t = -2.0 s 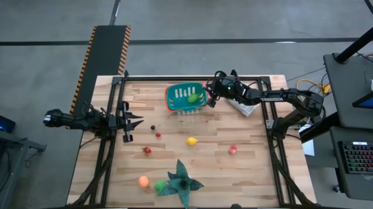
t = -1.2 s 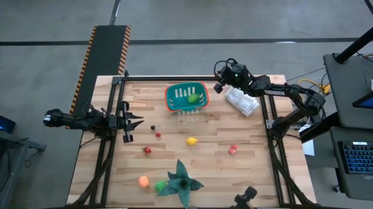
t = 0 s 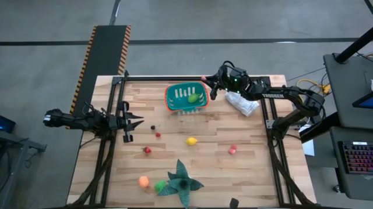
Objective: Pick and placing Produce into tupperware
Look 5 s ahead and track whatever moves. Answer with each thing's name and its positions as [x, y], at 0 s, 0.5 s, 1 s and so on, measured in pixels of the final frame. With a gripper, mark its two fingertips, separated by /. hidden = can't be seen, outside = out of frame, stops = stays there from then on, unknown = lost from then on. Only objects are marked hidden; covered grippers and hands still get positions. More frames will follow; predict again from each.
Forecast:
small pink fruit: [203, 78] [200, 80] [192, 73] [189, 78] [194, 87] hidden hidden hidden hidden [198, 95] [198, 95]
robot's right gripper: [202, 80]/[203, 78] [199, 81]/[200, 79] [188, 74]/[189, 72] [189, 79]/[190, 77] [192, 87]/[193, 85] [193, 88]/[194, 86] [195, 90]/[196, 88] [194, 90]/[196, 86] [190, 85]/[192, 80] [203, 86]/[205, 81] [223, 118]/[222, 112]

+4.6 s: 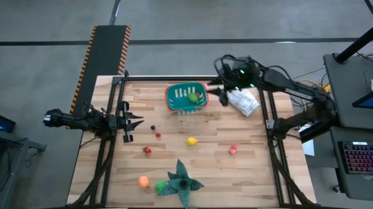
robot's right gripper: [207, 92]/[208, 86] [225, 122]/[224, 116] [232, 129]/[232, 124] [239, 136]/[240, 132] [237, 140]/[239, 137] [236, 136]/[239, 134] [234, 145]/[239, 142] [230, 147]/[238, 143] stops

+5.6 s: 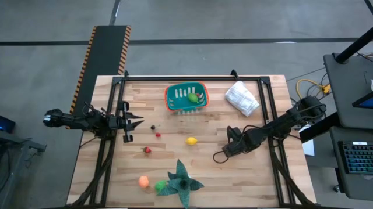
small pink fruit: hidden hidden hidden [227, 130] [230, 125] [233, 123] [230, 118] [224, 109] [227, 92] [229, 81] [217, 92]
robot's right gripper: [233, 147]/[235, 146] [232, 144]/[234, 143] [226, 138]/[227, 137] [227, 131]/[228, 129] [229, 125]/[229, 123] [233, 125]/[233, 122] [232, 124]/[232, 121] [223, 110]/[224, 107] [224, 90]/[226, 88] [230, 79]/[232, 78] [218, 87]/[220, 84]

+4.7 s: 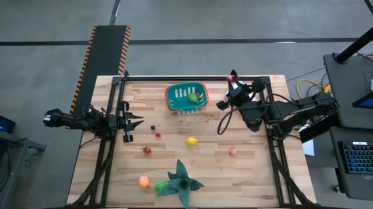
small pink fruit: [230, 78] [207, 101] [207, 116] [216, 89] [223, 82] [220, 82] [219, 81] [218, 81] [209, 87] [206, 77] [195, 88]
robot's right gripper: [230, 79]/[232, 77] [207, 102]/[208, 99] [203, 122]/[203, 119] [225, 80]/[228, 79] [222, 80]/[224, 78] [221, 83]/[223, 81] [218, 81]/[220, 79] [218, 81]/[220, 79] [209, 86]/[211, 84] [205, 77]/[207, 75] [195, 89]/[196, 87]

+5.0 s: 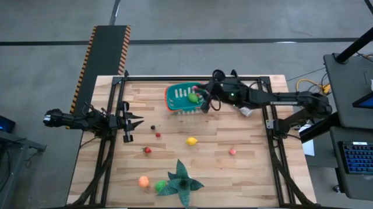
small pink fruit: [195, 88] [195, 84] [196, 80] [196, 76] [206, 87] [205, 91] [202, 93] [198, 94] [201, 91] [205, 86] [206, 81]
robot's right gripper: [195, 89]/[196, 87] [194, 74]/[194, 73] [189, 91]/[190, 91] [197, 76]/[197, 75] [208, 88]/[208, 87] [191, 93]/[191, 93] [195, 79]/[195, 78] [203, 95]/[203, 95] [195, 76]/[195, 75] [198, 68]/[198, 67] [202, 86]/[202, 85]

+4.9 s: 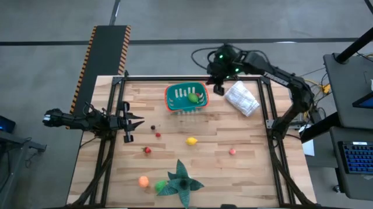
small pink fruit: [208, 82] [200, 75] [192, 67] [194, 70] [196, 73] hidden hidden hidden hidden hidden hidden
robot's right gripper: [207, 84]/[207, 83] [188, 77]/[188, 77] [192, 67]/[192, 67] [193, 69]/[193, 68] [199, 71]/[199, 70] [196, 84]/[196, 83] [192, 85]/[192, 84] [193, 86]/[193, 85] [193, 86]/[193, 85] [193, 87]/[193, 86] [195, 89]/[195, 88]

